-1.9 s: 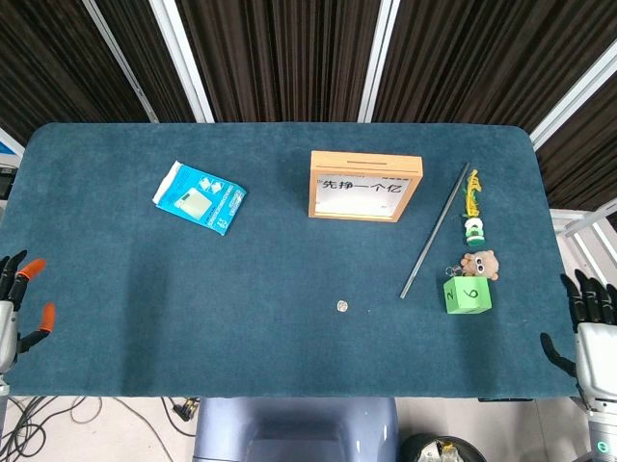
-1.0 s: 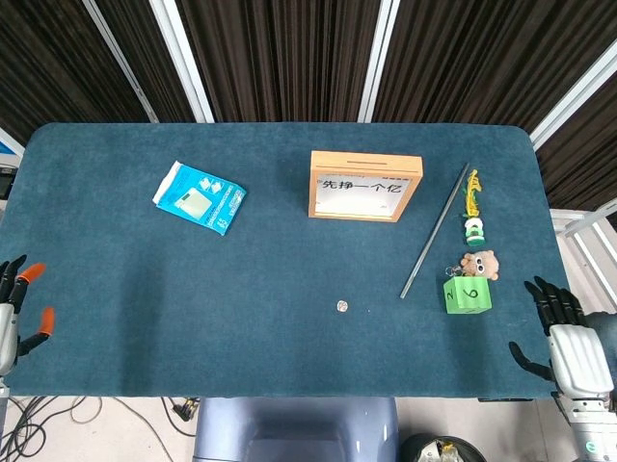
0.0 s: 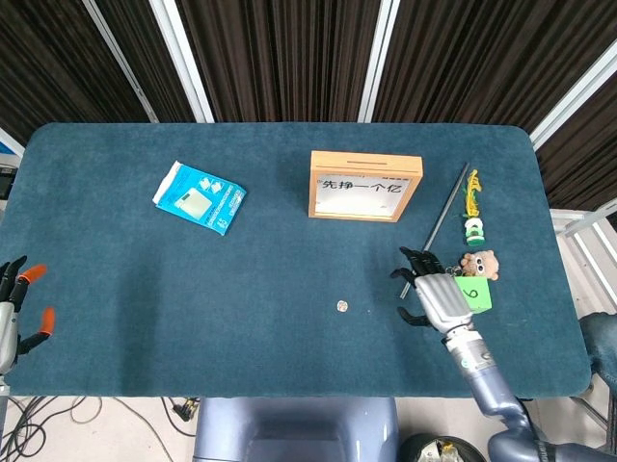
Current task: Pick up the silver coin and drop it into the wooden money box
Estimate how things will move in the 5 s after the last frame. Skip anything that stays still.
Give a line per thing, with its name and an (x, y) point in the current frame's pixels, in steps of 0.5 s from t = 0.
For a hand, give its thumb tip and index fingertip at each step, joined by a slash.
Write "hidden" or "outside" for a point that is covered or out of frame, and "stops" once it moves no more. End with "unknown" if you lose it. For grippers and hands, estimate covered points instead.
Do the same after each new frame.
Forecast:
silver coin: (342, 306) (342, 306) (342, 306) (342, 306) (342, 306) (342, 306) (342, 306) (343, 307) (342, 302) (366, 275) (396, 227)
right robot hand: (400, 309)/(391, 275) (373, 319)/(365, 289) (358, 323)/(349, 296) (349, 325)/(341, 301) (348, 325)/(339, 301) (349, 324)/(340, 303) (347, 319)/(341, 302) (345, 312)/(342, 304) (343, 305)/(341, 298) (366, 279)/(366, 271) (397, 231)/(397, 223)

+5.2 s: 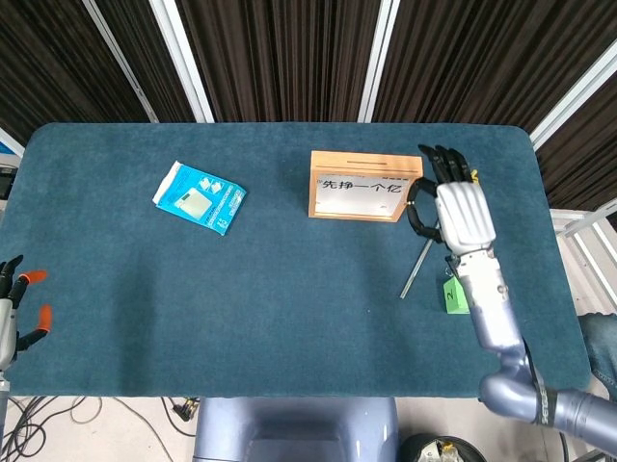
silver coin: (409, 203) (411, 150) (409, 128) (387, 135) (380, 141) (378, 150) (377, 156) (376, 159) (373, 169) (357, 205) (353, 208)
right robot hand: (410, 207)/(410, 199) (411, 154)/(411, 146) (410, 132)/(410, 124) (388, 139)/(388, 131) (380, 145)/(380, 137) (379, 154)/(379, 146) (378, 160)/(378, 152) (377, 163)/(377, 155) (378, 163)/(378, 155) (380, 158)/(377, 150) (396, 155)/(393, 132)

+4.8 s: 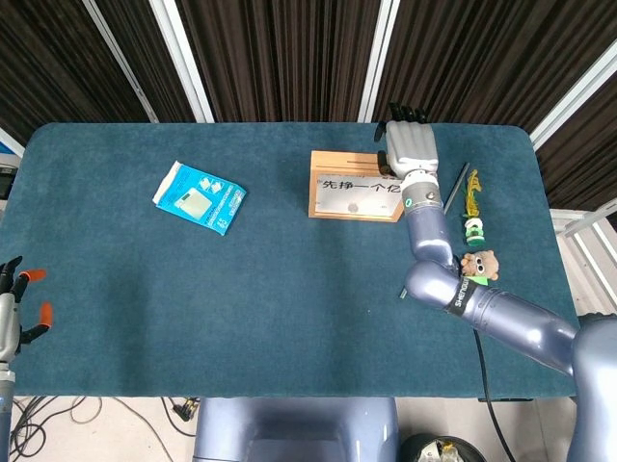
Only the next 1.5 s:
left robot hand: (46, 303)/(44, 272) (49, 303)/(48, 272) (57, 307)/(55, 272) (66, 313)/(66, 275)
right robot hand: (381, 153)/(376, 140) (418, 159)/(419, 121) (499, 242)/(503, 196) (549, 315)/(558, 266)

